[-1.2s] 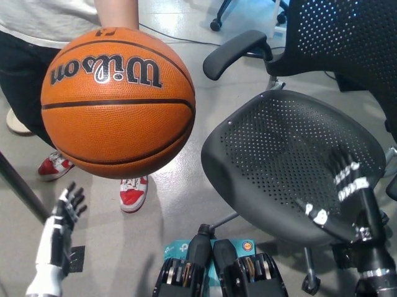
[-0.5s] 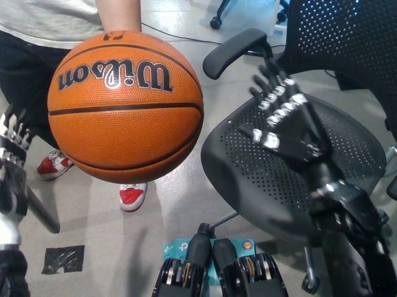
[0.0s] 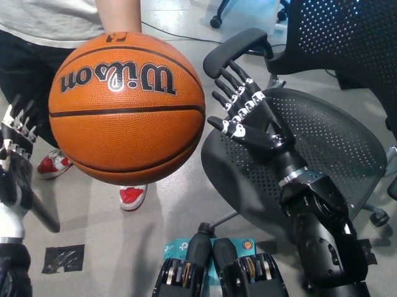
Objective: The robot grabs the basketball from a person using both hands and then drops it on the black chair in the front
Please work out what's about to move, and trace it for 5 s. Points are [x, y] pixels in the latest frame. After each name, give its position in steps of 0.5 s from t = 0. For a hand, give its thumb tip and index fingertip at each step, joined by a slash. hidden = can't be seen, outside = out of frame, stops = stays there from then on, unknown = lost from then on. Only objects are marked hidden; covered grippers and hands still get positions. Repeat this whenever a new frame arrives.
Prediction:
orange basketball: [127, 108] [118, 110] [111, 111] [115, 113] [109, 106] [123, 98] [169, 65] [243, 34] [312, 41] [330, 77] [315, 131]
left robot hand: [1, 135]/[18, 96] [3, 129]/[24, 97] [6, 128]/[30, 97] [7, 126]/[30, 96] [8, 124]/[27, 97] [48, 116]/[55, 97] [96, 73]/[96, 53] [169, 24]/[164, 10] [250, 17]/[243, 14] [282, 32]/[277, 31] [248, 25]/[253, 3]
right robot hand: [208, 119]/[230, 61] [200, 118]/[221, 58] [184, 119]/[203, 50] [174, 127]/[192, 65] [167, 109]/[180, 62] [167, 92]/[193, 43] [218, 63]/[253, 18] [297, 30]/[336, 0] [365, 25]/[395, 4] [391, 40]/[396, 19] outside
human hand: outside outside outside outside outside outside outside [102, 97]/[114, 115] [72, 62]/[88, 79] [65, 57]/[80, 75] [69, 61]/[83, 79]

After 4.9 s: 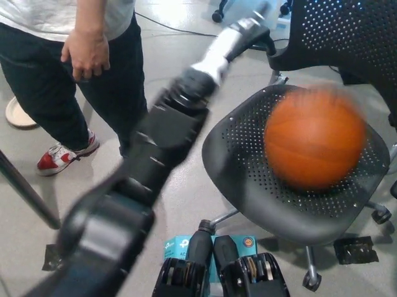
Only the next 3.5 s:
orange basketball: [315, 137] [317, 105] [313, 117] [325, 123] [324, 123] [320, 120] [320, 117] [319, 121]
left robot hand: [263, 30]/[267, 4] [188, 4]/[194, 0] [171, 97]/[180, 87] [113, 195]/[125, 177] [102, 213]/[109, 196] [99, 219]/[105, 199] [97, 223]/[102, 202] [94, 225]/[99, 203]
right robot hand: outside outside outside [285, 211]/[330, 165] [281, 239]/[318, 194] [285, 243]/[322, 199] [287, 246]/[324, 201] [288, 246]/[325, 200]
human hand: [63, 60]/[77, 80] [91, 65]/[105, 77] [94, 69]/[107, 86] [94, 70]/[106, 86] [108, 62]/[118, 78] [145, 46]/[151, 57] [149, 43]/[156, 54] [135, 43]/[142, 56]

